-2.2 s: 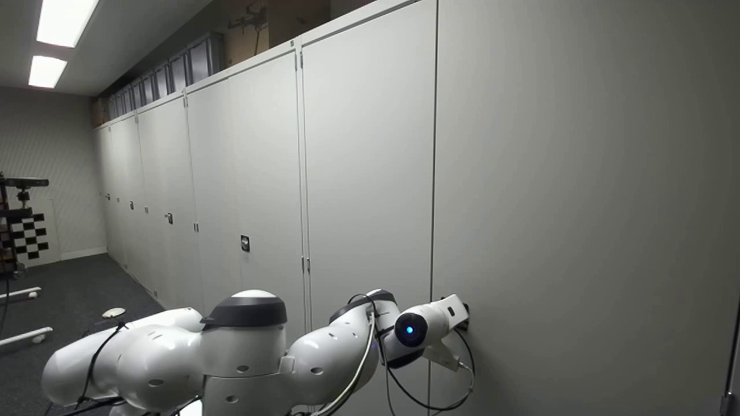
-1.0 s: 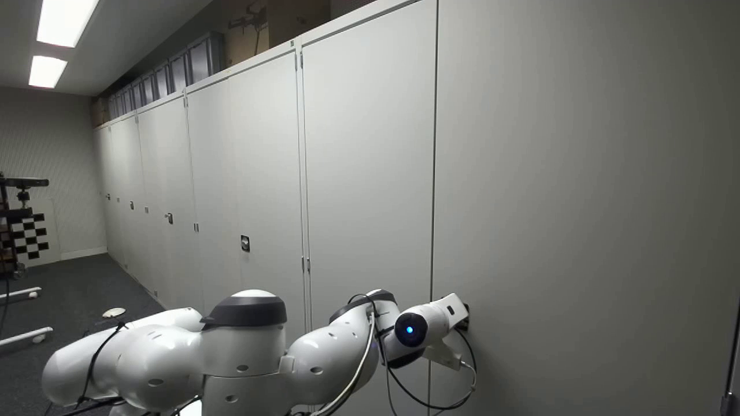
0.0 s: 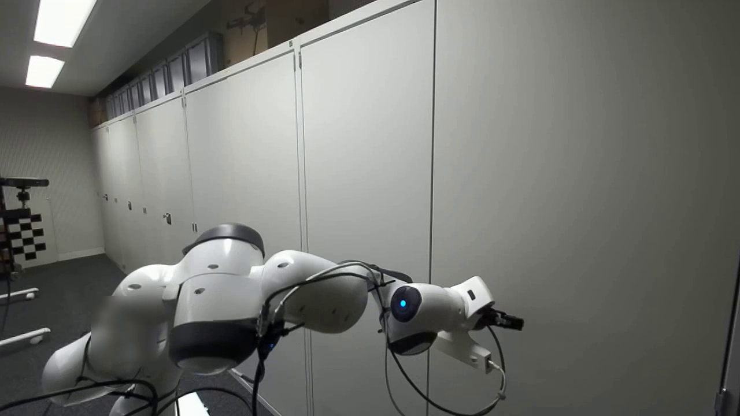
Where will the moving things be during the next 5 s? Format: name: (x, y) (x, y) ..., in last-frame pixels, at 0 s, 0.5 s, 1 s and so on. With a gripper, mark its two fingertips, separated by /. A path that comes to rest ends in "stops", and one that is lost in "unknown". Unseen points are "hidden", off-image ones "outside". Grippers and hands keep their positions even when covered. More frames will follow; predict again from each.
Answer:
gripper: (522, 322)/(490, 313) (467, 327)/(440, 316) (440, 322)/(413, 310) (430, 317)/(402, 307) (423, 309)/(395, 303) (415, 303)/(387, 299) (406, 298)/(379, 292) stops

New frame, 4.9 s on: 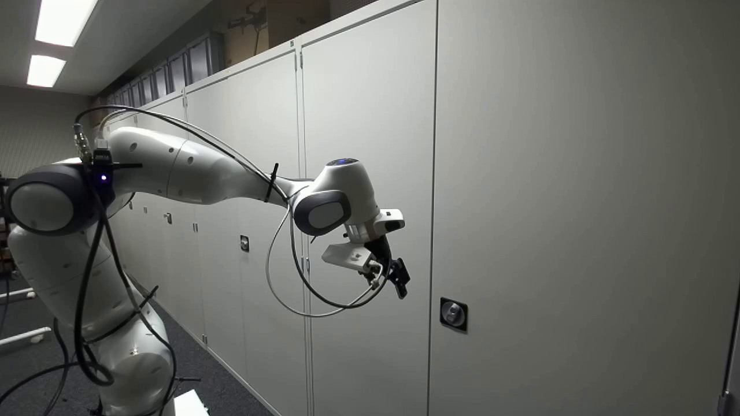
gripper: (404, 296)/(377, 289) (404, 298)/(378, 291) (409, 302)/(383, 293) (422, 304)/(397, 294) (431, 303)/(405, 291) (442, 308)/(416, 294) (452, 313)/(426, 298) (455, 322)/(429, 308) stops

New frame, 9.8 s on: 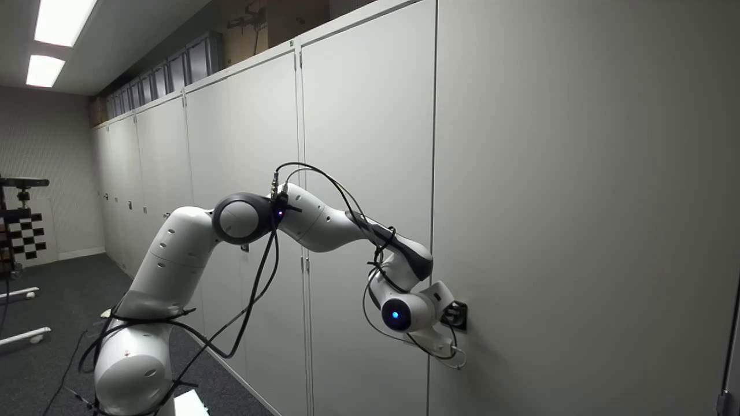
gripper: (458, 310)/(431, 305) (458, 306)/(432, 302) (458, 306)/(432, 302) (457, 306)/(430, 302) (449, 302)/(423, 299) (436, 300)/(411, 297) (420, 302)/(395, 301) (396, 320)/(370, 320) (386, 317)/(358, 317) (361, 269)/(333, 268) (351, 254)/(324, 251)

